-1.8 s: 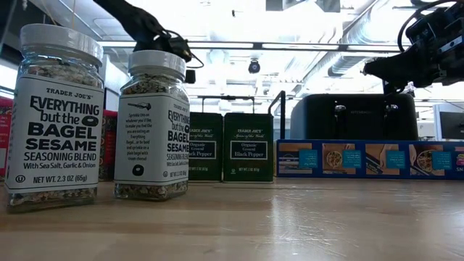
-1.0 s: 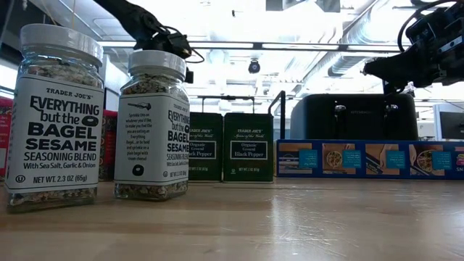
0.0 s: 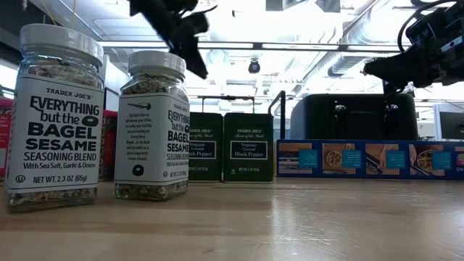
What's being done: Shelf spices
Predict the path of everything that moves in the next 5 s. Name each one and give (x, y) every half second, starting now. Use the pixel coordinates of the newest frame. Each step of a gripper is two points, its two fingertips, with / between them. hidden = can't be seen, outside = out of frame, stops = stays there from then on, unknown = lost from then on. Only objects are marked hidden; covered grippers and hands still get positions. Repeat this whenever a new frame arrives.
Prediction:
robot's left gripper: (207, 78)/(209, 74) (233, 93)/(229, 92) (226, 125)/(221, 124) (226, 127)/(223, 126) (225, 77)/(224, 74) (183, 101)/(183, 100) (176, 106)/(176, 107) (172, 106)/(173, 108) (170, 106)/(172, 108) (172, 96)/(174, 97) (176, 120)/(177, 120)

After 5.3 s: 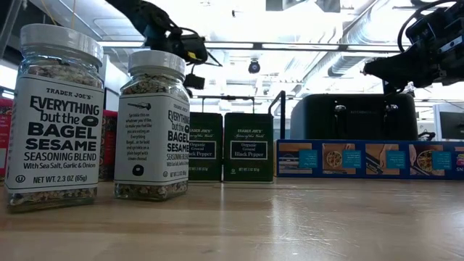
robot's left gripper: (181, 127)/(181, 127) (185, 120)/(186, 120) (210, 102)/(210, 101) (195, 128)/(195, 128) (185, 138)/(184, 138) (189, 148)/(188, 148) (190, 149)/(190, 149) (197, 128)/(197, 126) (208, 130)/(202, 125) (205, 160)/(193, 162) (204, 163)/(196, 166)

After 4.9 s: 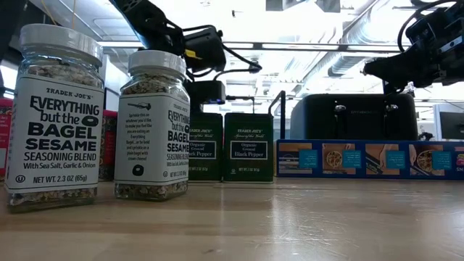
robot's left gripper: (204, 164)/(195, 166) (196, 142)/(192, 137) (123, 99)/(131, 89) (115, 128)/(129, 120) (125, 122)/(133, 118) (160, 148)/(169, 147) (170, 134)/(177, 135) (143, 139)/(150, 143) (173, 137)/(178, 140) (173, 147)/(177, 148) (185, 126)/(188, 125)

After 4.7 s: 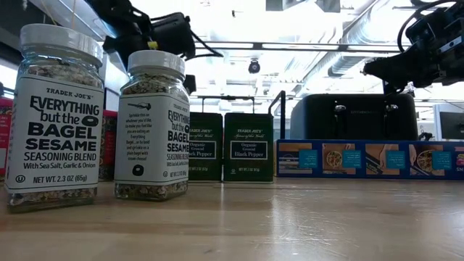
robot's left gripper: (177, 146)/(180, 146) (167, 124)/(170, 122) (142, 151)/(150, 149) (159, 157)/(165, 160) (156, 162)/(160, 163) (157, 162)/(159, 165) (172, 154)/(171, 160) (179, 164)/(174, 173) (171, 160)/(169, 162) (141, 116)/(140, 114) (130, 132)/(123, 129)

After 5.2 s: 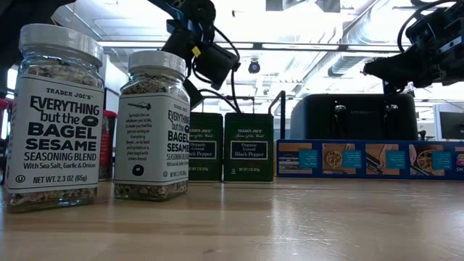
robot's left gripper: (131, 131)/(125, 127) (132, 138)/(127, 137) (133, 152)/(132, 156) (152, 146)/(150, 150) (142, 144)/(129, 149) (150, 155)/(136, 161) (150, 167)/(141, 172) (161, 125)/(158, 121) (166, 101)/(165, 100) (169, 113)/(160, 115) (170, 112)/(159, 113)

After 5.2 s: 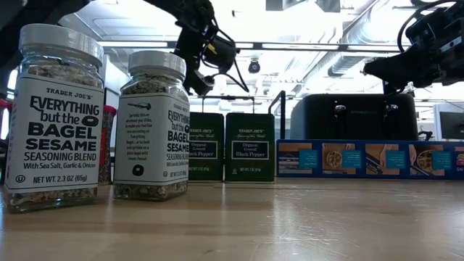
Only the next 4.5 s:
robot's left gripper: (169, 113)/(158, 114) (168, 98)/(158, 100) (185, 104)/(184, 103) (176, 106)/(175, 106) (188, 106)/(188, 105) (165, 124)/(165, 124) (150, 120)/(150, 120) (168, 120)/(168, 120) (256, 108)/(257, 108) (275, 96)/(282, 84)

